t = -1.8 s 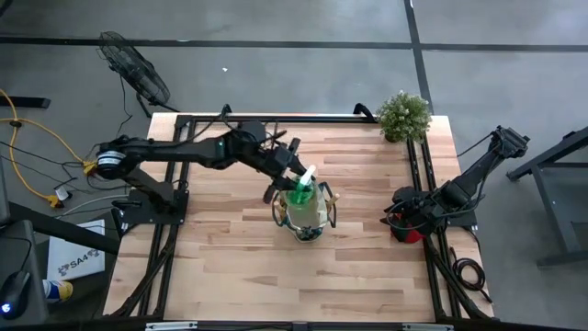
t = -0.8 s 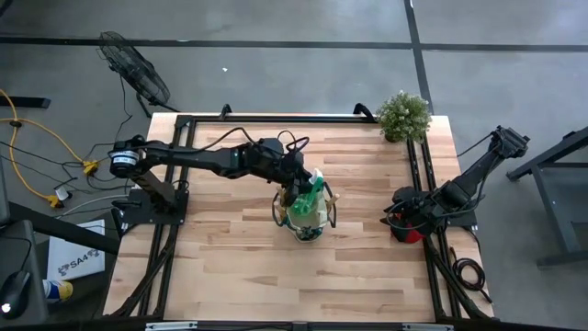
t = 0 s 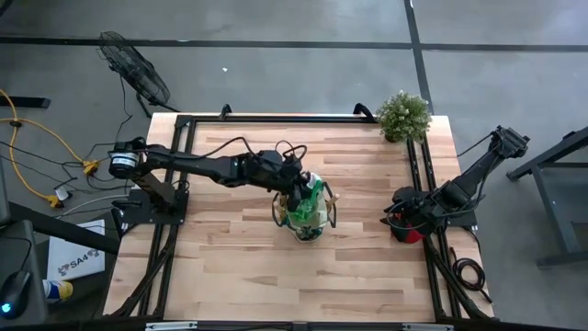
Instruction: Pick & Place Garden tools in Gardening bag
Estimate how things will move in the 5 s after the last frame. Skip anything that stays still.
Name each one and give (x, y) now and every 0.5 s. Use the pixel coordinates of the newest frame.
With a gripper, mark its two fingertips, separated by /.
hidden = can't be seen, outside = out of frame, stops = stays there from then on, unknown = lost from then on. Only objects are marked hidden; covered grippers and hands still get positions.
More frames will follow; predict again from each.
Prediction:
green spray bottle: (306, 202) (309, 208) (311, 213) (314, 217) (314, 218) (314, 218) (312, 220) (311, 221) (311, 214) stops
robot's left gripper: (317, 185)/(319, 192) (315, 191)/(317, 201) (321, 183)/(324, 199) (320, 199)/(316, 217) (324, 198)/(320, 214) (325, 206)/(320, 221) (323, 205)/(320, 217) (320, 211)/(319, 214) (320, 198)/(320, 200) (318, 195)/(318, 196) (307, 191)/(306, 193)

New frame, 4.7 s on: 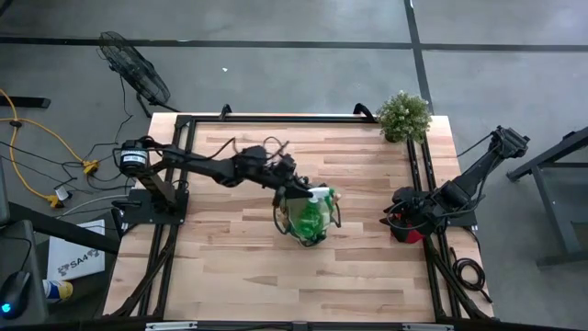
green spray bottle: (311, 213) (309, 212) (306, 211) (304, 211) (304, 211) (304, 211) (303, 211) (300, 213) stops
robot's left gripper: (314, 194)/(313, 196) (305, 193)/(304, 195) (306, 189)/(304, 195) (307, 182)/(303, 194) (314, 180)/(312, 194) (317, 187)/(314, 201) (314, 193)/(313, 199) (311, 202)/(310, 204) (309, 199)/(307, 203) (314, 186)/(310, 201) (309, 181)/(307, 194)

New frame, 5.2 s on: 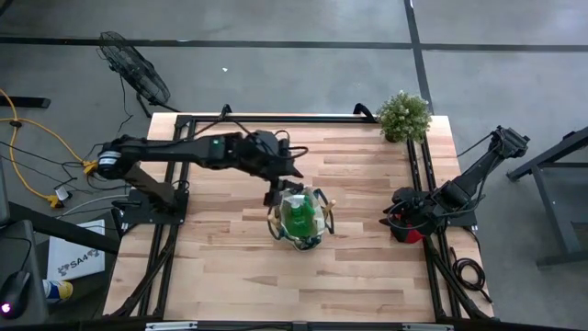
robot's left gripper: (304, 178)/(303, 187) (287, 173)/(287, 173) (275, 168)/(275, 168) (273, 167)/(273, 167) (271, 170)/(271, 170) (262, 168)/(262, 168) (256, 161)/(256, 161) (248, 153)/(248, 153) (242, 150)/(242, 150) (240, 147)/(240, 147) (233, 138)/(233, 138)
robot's right gripper: (379, 221)/(383, 213) (379, 220)/(382, 210) (377, 235)/(378, 227) (386, 230)/(391, 224) (393, 216)/(401, 211) (395, 219)/(405, 218) (399, 220)/(410, 220) (400, 215)/(412, 216) (402, 213)/(415, 214) (405, 214)/(417, 215) (397, 218)/(409, 220)

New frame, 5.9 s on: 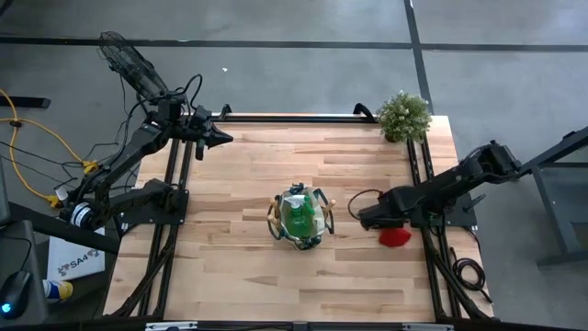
red gardening gloves: (394, 229) (363, 201) (313, 200) (293, 202) (295, 200) (294, 205) (290, 218) (290, 227) (296, 209) (301, 218) (302, 219)
robot's right gripper: (389, 224)/(390, 224) (361, 202)/(363, 202) (311, 189)/(311, 188) (289, 215)/(289, 214) (303, 215)/(304, 214) (294, 199)/(295, 198) (291, 218)/(292, 217) (290, 225)/(291, 224) (297, 205)/(297, 204) (298, 219)/(299, 218) (301, 220)/(304, 215)

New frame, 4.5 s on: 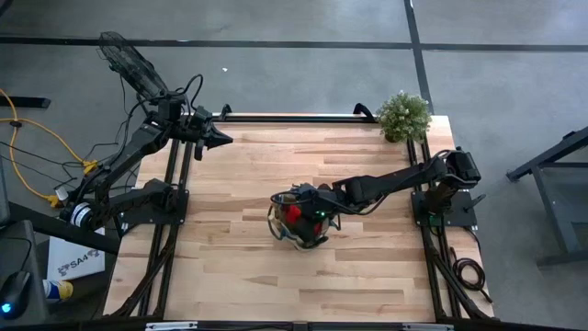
green spray bottle: (298, 217) (299, 217) (299, 218) (300, 218) (302, 217) (303, 216) (304, 215) (313, 217) (319, 216) stops
gardening bag: (303, 218) (304, 219) (305, 219) (306, 220) (306, 220) (307, 220) (307, 220) (317, 223) (326, 221) stops
red gardening gloves: (301, 218) (302, 219) (303, 220) (304, 222) (304, 221) (303, 220) (302, 220) (316, 229) (327, 230) (331, 228) (333, 224)
robot's right gripper: (298, 219)/(299, 218) (301, 220)/(304, 215) (304, 218)/(307, 213) (300, 219)/(308, 212) (290, 223)/(300, 215) (300, 247)/(305, 235) (299, 251)/(303, 236) (326, 251)/(326, 249) (351, 240)/(350, 238) (348, 227)/(347, 223) (348, 228)/(348, 222)

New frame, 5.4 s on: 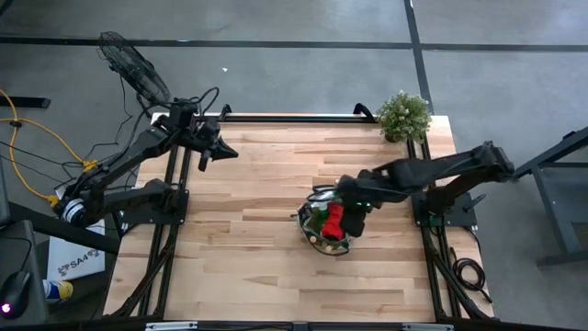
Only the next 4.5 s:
robot's left gripper: (237, 154)/(237, 154) (226, 149)/(226, 149) (208, 162)/(208, 162) (216, 160)/(216, 160) (240, 174)/(240, 174) (244, 187)/(244, 187) (244, 183)/(244, 183) stops
robot's right gripper: (345, 215)/(347, 209) (357, 196)/(359, 193) (374, 206)/(374, 206) (378, 211)/(378, 211) (382, 202)/(382, 202) (381, 203)/(381, 203) (381, 198)/(381, 198) (383, 194)/(383, 194) (385, 201)/(385, 201) (381, 207)/(381, 207)

